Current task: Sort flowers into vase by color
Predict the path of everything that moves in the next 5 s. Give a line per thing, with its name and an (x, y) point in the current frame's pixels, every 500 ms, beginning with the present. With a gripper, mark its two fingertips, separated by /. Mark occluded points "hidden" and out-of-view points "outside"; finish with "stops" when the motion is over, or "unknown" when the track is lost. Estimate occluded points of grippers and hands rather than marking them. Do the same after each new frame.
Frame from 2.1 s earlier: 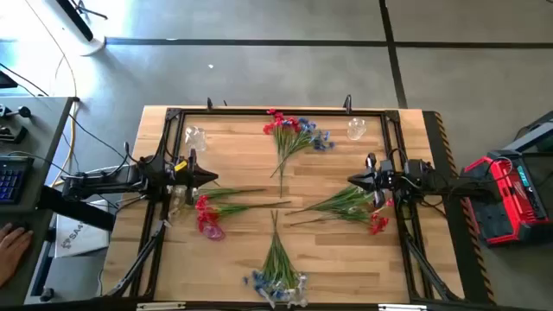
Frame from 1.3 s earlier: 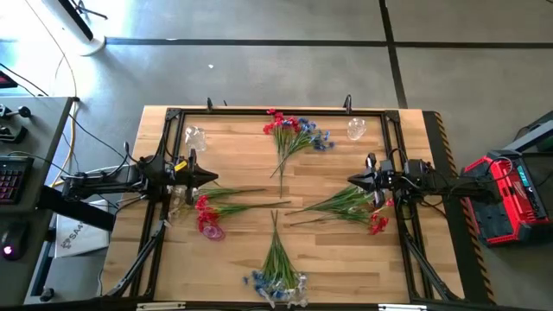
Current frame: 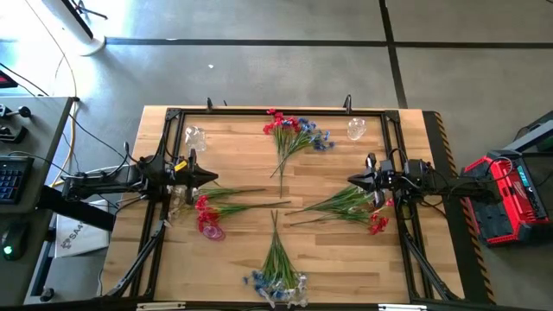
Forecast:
robot's left gripper: (218, 177)/(218, 177) (218, 171)/(218, 171) (217, 164)/(217, 164) (216, 153)/(216, 153) (248, 154)/(249, 157) (275, 151)/(279, 156) (285, 152)/(290, 157) (284, 154)/(289, 158) (284, 155)/(286, 157) (286, 154)/(287, 155) (282, 149)/(284, 151)
robot's right gripper: (347, 180)/(347, 180) (347, 170)/(347, 170) (350, 166)/(350, 166) (348, 160)/(348, 160) (337, 161)/(337, 161) (335, 164)/(335, 164) stops

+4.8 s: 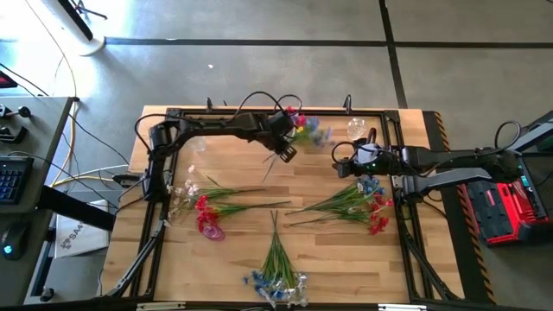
blue flower bunch: (303, 141) (304, 148) (304, 148) (302, 144) (319, 127) (335, 122) (336, 129) (338, 134) (338, 134) (340, 136) (350, 129)
robot's left gripper: (284, 147)/(285, 148) (283, 151)/(285, 153) (282, 156)/(284, 158) (280, 154)/(281, 154) (293, 148)/(293, 148) (309, 140)/(309, 140) (312, 145)/(312, 145) (314, 156)/(314, 156) (315, 157)/(315, 158) (315, 155)/(316, 157) (306, 148)/(308, 154)
robot's right gripper: (332, 166)/(336, 165) (332, 166)/(338, 166) (332, 167)/(338, 166) (332, 167)/(338, 166) (327, 170)/(331, 169) (322, 142)/(326, 139) (320, 141)/(324, 137) (321, 143)/(322, 142) (321, 145)/(321, 145) (321, 149)/(321, 149) (338, 138)/(338, 138)

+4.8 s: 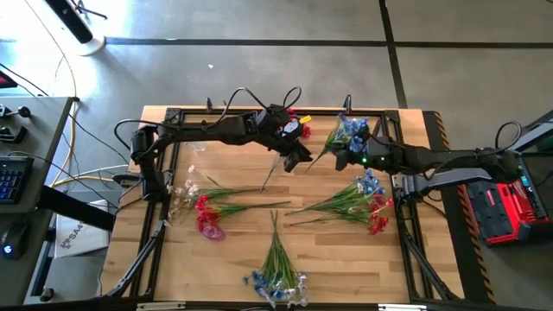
blue flower bunch: (342, 137) (361, 116) (376, 99) (378, 98) (373, 98) (364, 105) (361, 99) stops
robot's left gripper: (310, 154)/(312, 158) (297, 146)/(299, 151) (281, 146)/(283, 152) (280, 146)/(282, 152) (280, 145)/(282, 151) (271, 146)/(273, 152) (252, 150)/(255, 156) (237, 176)/(240, 181) (280, 175)/(282, 180) (313, 178)/(314, 183) (326, 195)/(326, 199)
robot's right gripper: (327, 145)/(327, 145) (348, 125)/(348, 125) (371, 101)/(371, 101) (373, 99)/(373, 99) (372, 103)/(372, 103) (362, 111)/(370, 110) (365, 104)/(382, 104) (342, 122)/(356, 118) (333, 160)/(345, 156) (340, 176)/(353, 172) (343, 181)/(355, 177)

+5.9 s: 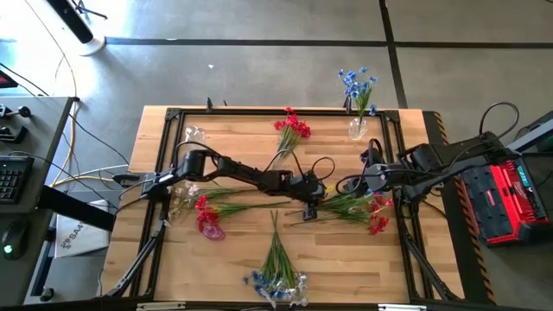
blue flower bunch: (348, 194) (348, 193) (348, 190) (349, 177) (350, 164) (349, 138) (353, 134) (357, 139) (362, 130) (370, 115) (378, 100)
robot's left gripper: (322, 199)/(322, 202) (323, 195)/(323, 199) (327, 195)/(328, 198) (322, 199)/(322, 201) (320, 181)/(320, 181) (311, 146)/(311, 146) (312, 152)/(312, 152) (316, 158)/(316, 158) (296, 159)/(298, 164) (293, 154)/(295, 159) (285, 158)/(287, 163)
robot's right gripper: (344, 187)/(357, 182) (344, 187)/(357, 182) (345, 187)/(358, 183) (344, 187)/(357, 184) (337, 174)/(346, 173) (339, 165)/(348, 166) (335, 143)/(343, 142) (337, 141)/(339, 141) (355, 136)/(355, 136) (379, 108)/(379, 108) (371, 102)/(371, 102)

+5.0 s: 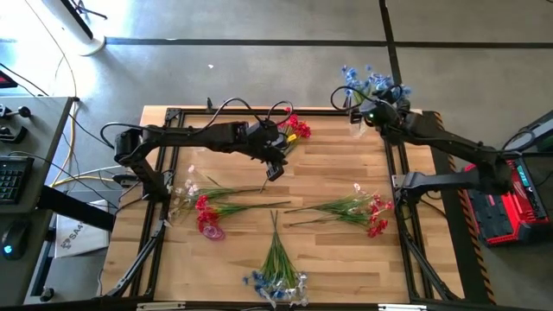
white flower bunch: (285, 270) (285, 270) (285, 270) (285, 270) (285, 270) (285, 270) (285, 270) (285, 270) (285, 270) (287, 266) (290, 256)
robot's left gripper: (285, 158)/(287, 163) (286, 154)/(288, 158) (287, 157)/(289, 161) (275, 156)/(276, 162) (275, 160)/(277, 165) (273, 163)/(274, 169) (269, 192)/(266, 198) (272, 226)/(267, 230) (271, 240)/(266, 243) (278, 244)/(273, 247) (276, 243)/(272, 245)
robot's right gripper: (371, 102)/(371, 102) (366, 107)/(366, 107) (360, 114)/(363, 113) (361, 109)/(377, 108) (350, 125)/(367, 122) (359, 133)/(375, 132) (359, 161)/(373, 158) (340, 191)/(355, 187) (324, 230)/(340, 223) (327, 246)/(343, 240) (326, 248)/(342, 243)

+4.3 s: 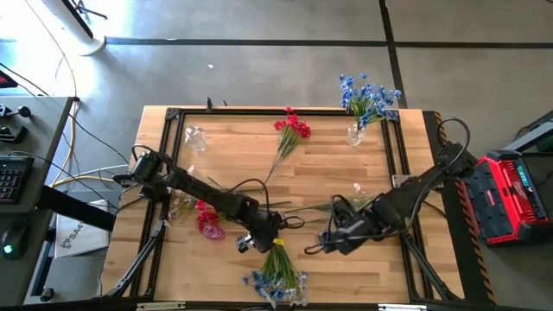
blue flower bunch: (271, 268) (276, 263) (280, 258) (289, 256) (298, 234) (309, 183) (320, 145) (322, 135) (333, 126) (347, 116) (356, 110)
white flower bunch: (285, 270) (289, 260) (292, 250) (296, 254) (299, 244) (300, 218) stops
robot's left gripper: (276, 242)/(271, 246) (276, 245)/(270, 247) (267, 238)/(267, 238) (264, 257)/(264, 257) (279, 219)/(279, 219) (274, 184)/(274, 184) (291, 153)/(291, 153) (290, 145)/(290, 145) stops
robot's right gripper: (325, 243)/(340, 236) (327, 249)/(343, 244) (325, 247)/(342, 242) (320, 237)/(335, 233) (322, 235)/(336, 227) (305, 235)/(315, 222) (292, 168)/(307, 159) (300, 144)/(312, 137) (301, 134)/(302, 134) (341, 124)/(342, 124) (354, 118)/(354, 118)

